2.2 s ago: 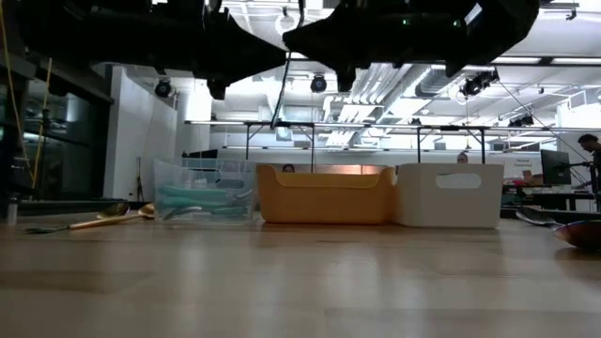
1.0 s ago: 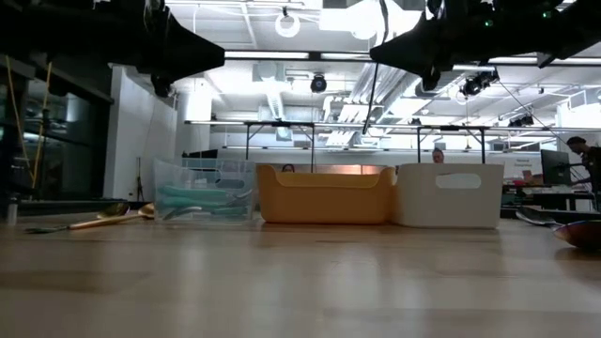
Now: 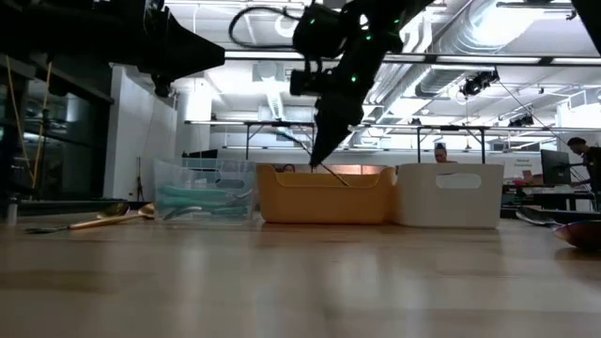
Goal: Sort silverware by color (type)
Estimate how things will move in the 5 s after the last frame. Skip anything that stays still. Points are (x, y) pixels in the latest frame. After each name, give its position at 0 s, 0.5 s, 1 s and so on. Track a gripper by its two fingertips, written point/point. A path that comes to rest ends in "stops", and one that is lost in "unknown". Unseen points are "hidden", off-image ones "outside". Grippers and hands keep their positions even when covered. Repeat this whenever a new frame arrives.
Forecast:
robot's right gripper: (313, 167)/(313, 167) (321, 178)/(322, 178) (329, 161)/(329, 160) (351, 96)/(351, 101) (370, 40)/(368, 50) (463, 46)/(453, 61) outside/(586, 183) (593, 228)/(566, 224) outside/(576, 242) outside/(592, 253) outside/(599, 252)

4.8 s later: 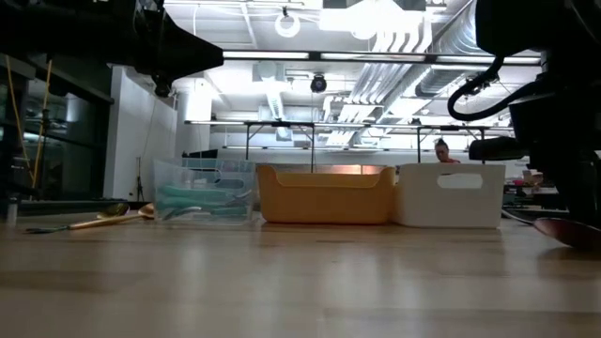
iridescent spoon: (579, 234) (575, 233) (471, 201) (393, 132) (315, 62) (270, 25) (317, 47) (382, 120) (416, 161) hidden hidden
robot's right gripper: outside (587, 246)/(586, 246) (479, 219)/(478, 219) (271, 34)/(271, 34) outside outside (319, 55)/(319, 55) (399, 129)/(399, 129) (414, 168)/(414, 168) stops

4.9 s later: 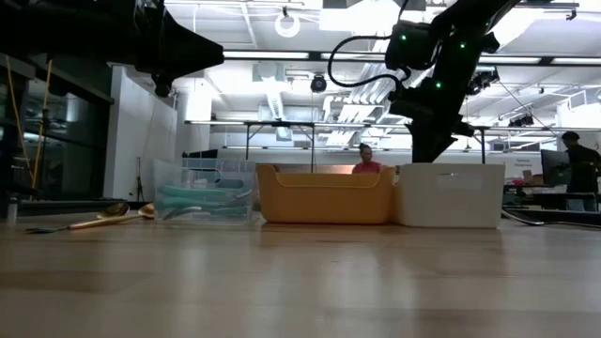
robot's left gripper: (224, 58)/(224, 51) (224, 59)/(223, 53) (223, 67)/(222, 61) (223, 66)/(222, 61) (223, 65)/(223, 59) (224, 47)/(223, 39) outside outside outside outside outside
robot's right gripper: (415, 171)/(417, 171) (368, 126)/(369, 127) (358, 110)/(359, 110) (367, 38)/(367, 42) (369, 34)/(368, 37) (369, 37)/(368, 40) (369, 37)/(368, 41) (369, 38)/(368, 42) (369, 41)/(368, 45) (369, 42)/(369, 46) (370, 47)/(369, 50)

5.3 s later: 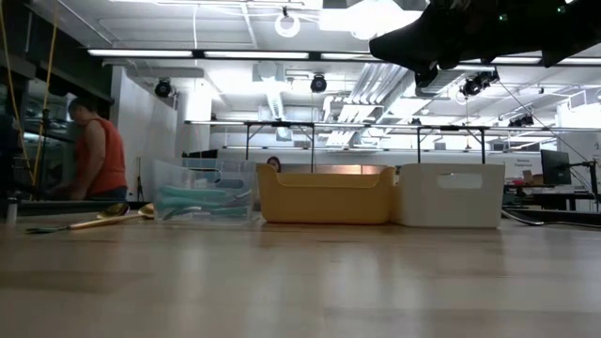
copper-tinted spoon: hidden (8, 197) (110, 142) (212, 86) (262, 65) (272, 66) (273, 65) (273, 63) (273, 63) (278, 68) (301, 71)
robot's left gripper: outside outside (202, 40)/(202, 40) (251, 37)/(251, 37) (273, 62)/(273, 62) (278, 59)/(278, 59) (279, 55)/(279, 55) (279, 56)/(279, 55) (279, 55)/(279, 54) (285, 62)/(285, 61) (307, 68)/(307, 67)
robot's right gripper: (370, 47)/(369, 50) (370, 46)/(369, 50) (370, 46)/(369, 50) (370, 48)/(369, 51) (369, 39)/(368, 42) (369, 31)/(368, 35) (366, 39)/(366, 43) (366, 39)/(366, 43) (366, 30)/(366, 34) (348, 19)/(347, 27) (311, 19)/(314, 41)

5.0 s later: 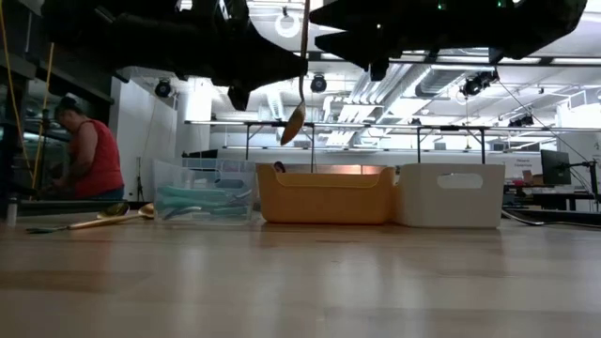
copper-tinted spoon: (301, 71) (303, 72) (304, 73) (307, 75) (313, 78) (343, 60) (335, 63) (329, 102) (336, 129) (343, 156) (344, 171)
robot's left gripper: (307, 68)/(307, 67) (308, 66)/(308, 65) (311, 69)/(311, 68) (310, 72)/(310, 71) (294, 79)/(295, 69) (273, 49)/(272, 37) (273, 46)/(271, 34) (265, 12)/outside outside outside outside
robot's right gripper: (311, 19)/(314, 41) (309, 26)/(310, 50) (285, 31)/(288, 54) (287, 46)/(287, 49) (295, 57)/(296, 59) (329, 36)/(329, 37) (327, 22)/(328, 24) (313, 92)/(314, 92) (311, 151)/(312, 151) (330, 166)/(331, 165) (331, 167)/(333, 166)

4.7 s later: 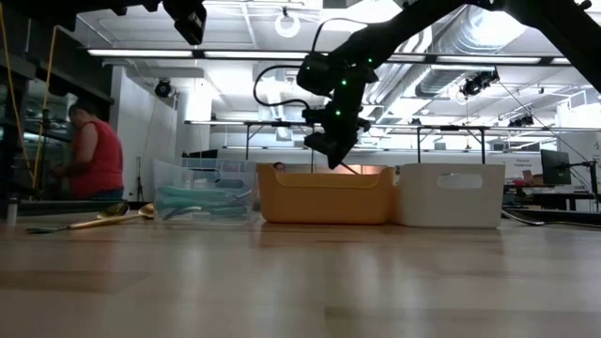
robot's left gripper: outside outside outside outside outside (239, 8)/outside (239, 8)/outside (238, 12)/outside (240, 24)/(237, 10) stops
robot's right gripper: (332, 167)/(333, 166) (329, 169)/(330, 168) (325, 171)/(329, 169) (322, 164)/(330, 159) (350, 135)/(357, 134) (353, 21)/(350, 41) (359, 8)/(354, 32) (362, 1)/(356, 28) (361, 5)/(355, 29) (366, 23)/(361, 52) outside

